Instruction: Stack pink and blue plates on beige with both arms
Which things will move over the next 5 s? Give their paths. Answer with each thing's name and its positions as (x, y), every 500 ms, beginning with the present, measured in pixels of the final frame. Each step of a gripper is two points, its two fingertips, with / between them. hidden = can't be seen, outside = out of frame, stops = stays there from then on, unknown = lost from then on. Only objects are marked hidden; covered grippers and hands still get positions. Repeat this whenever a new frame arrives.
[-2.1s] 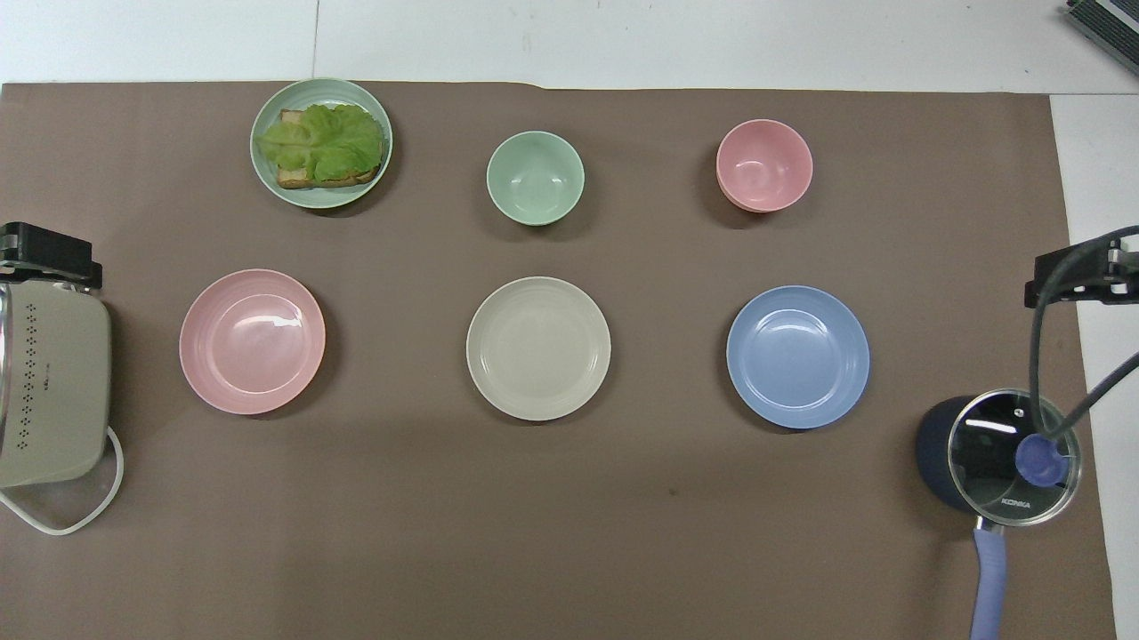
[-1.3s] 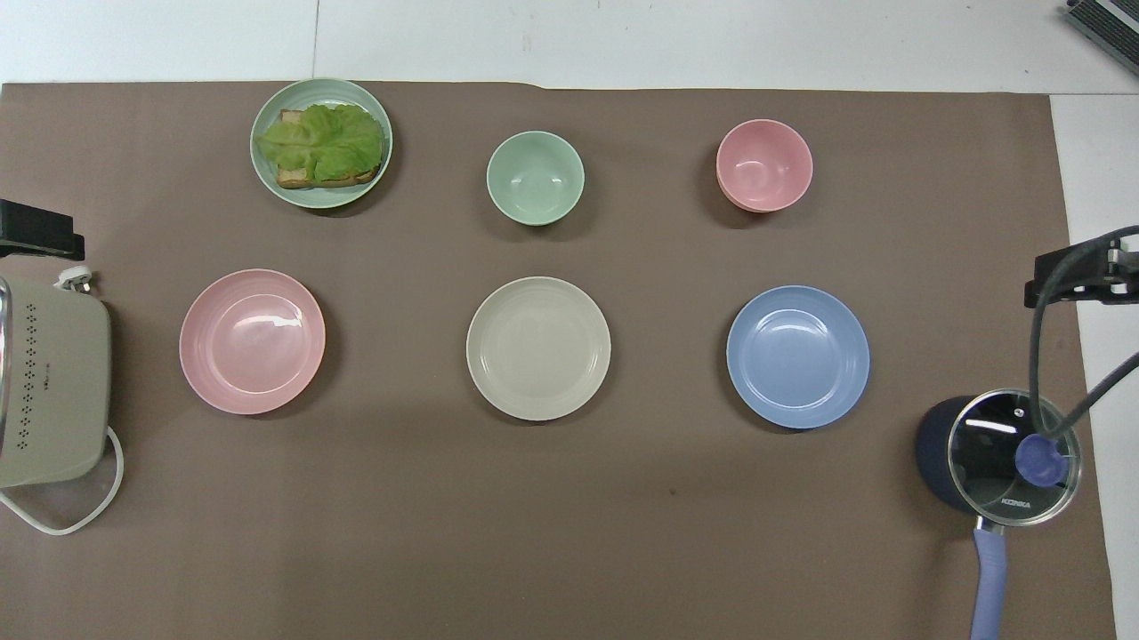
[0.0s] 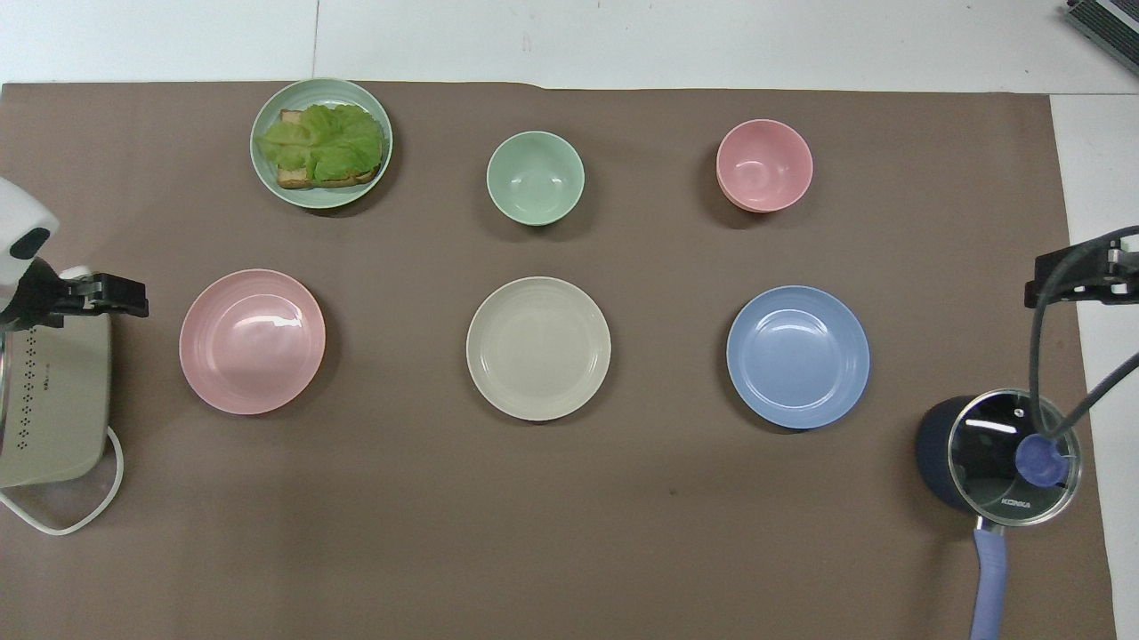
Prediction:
pink plate: (253, 341) (253, 341) (256, 342) (264, 347) (353, 337) (435, 342) (525, 353) (542, 347) stops
robot's left gripper: (182, 321)/(111, 335) (219, 345)/(159, 365) (194, 370)/(185, 373) (174, 369)/(171, 370) (288, 371)/(285, 373) (422, 379)/(419, 381) (484, 385)/(481, 386) (471, 372)/(468, 373) (483, 363)/(454, 380) (444, 325)/(387, 354) (240, 288)/(162, 305)
robot's right gripper: outside/(1035, 295) outside/(1035, 295) outside/(1035, 295) outside/(1035, 295) outside/(1037, 296) outside/(1036, 301) outside/(1038, 306) outside/(1037, 305) outside/(1036, 297) outside/(1035, 300) (1124, 320)/(1018, 301)

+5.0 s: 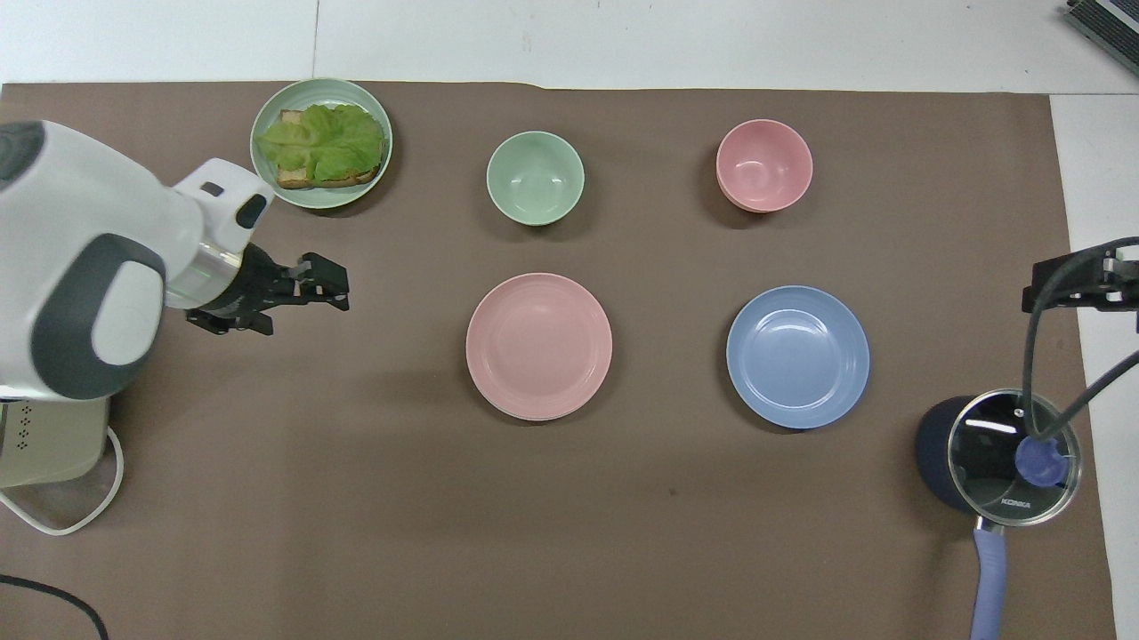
blue plate: (797, 357) (797, 357) (797, 357) (797, 357) (797, 357) (796, 357) (783, 351) (726, 346) (621, 354) (571, 347) (552, 339)
robot's left gripper: (222, 286)/(141, 302) (110, 275)/(11, 275) (70, 281)/outside stops
robot's right gripper: (1119, 320)/(1014, 302) (1033, 330)/(945, 317) (953, 352)/(883, 344) (927, 365)/(864, 359) (903, 367)/(853, 363) (870, 367)/(861, 366) (868, 358)/(865, 358) (814, 355)/(811, 355) (691, 368)/(688, 368) (648, 344)/(645, 343) (623, 361)/(620, 361)

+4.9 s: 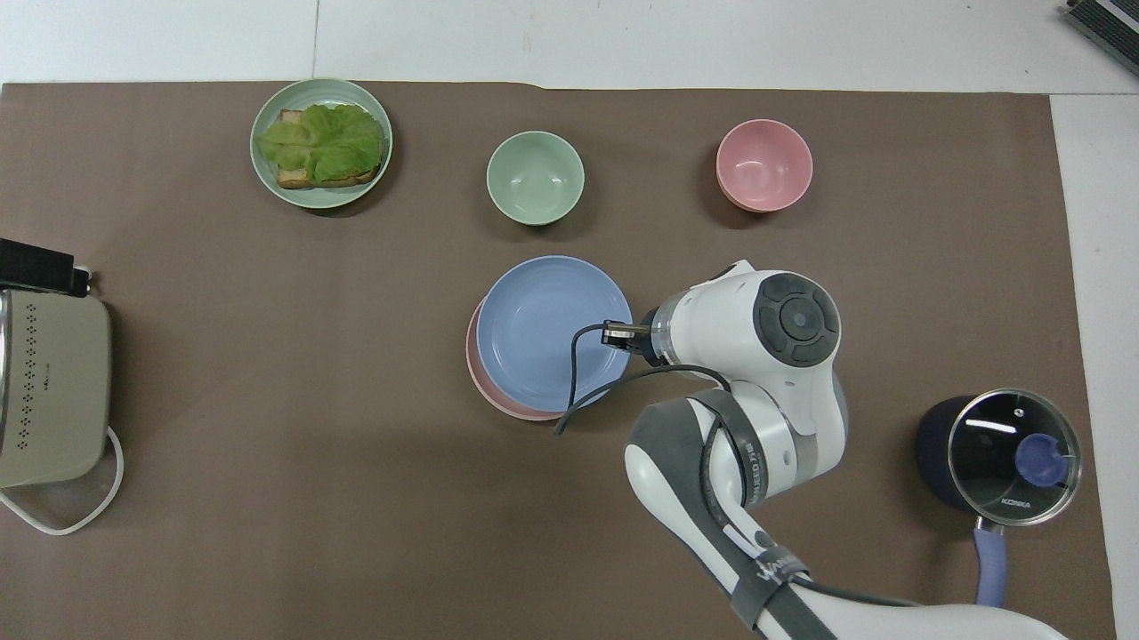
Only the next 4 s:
robot's right gripper: (626, 358)/(623, 357) (622, 363)/(619, 363) (631, 364)/(610, 362) (670, 348)/(606, 342) (819, 319)/(748, 302) (996, 328)/(912, 305) (1117, 314)/(1015, 290) (1108, 303)/(1003, 281) (1104, 313)/(999, 292)

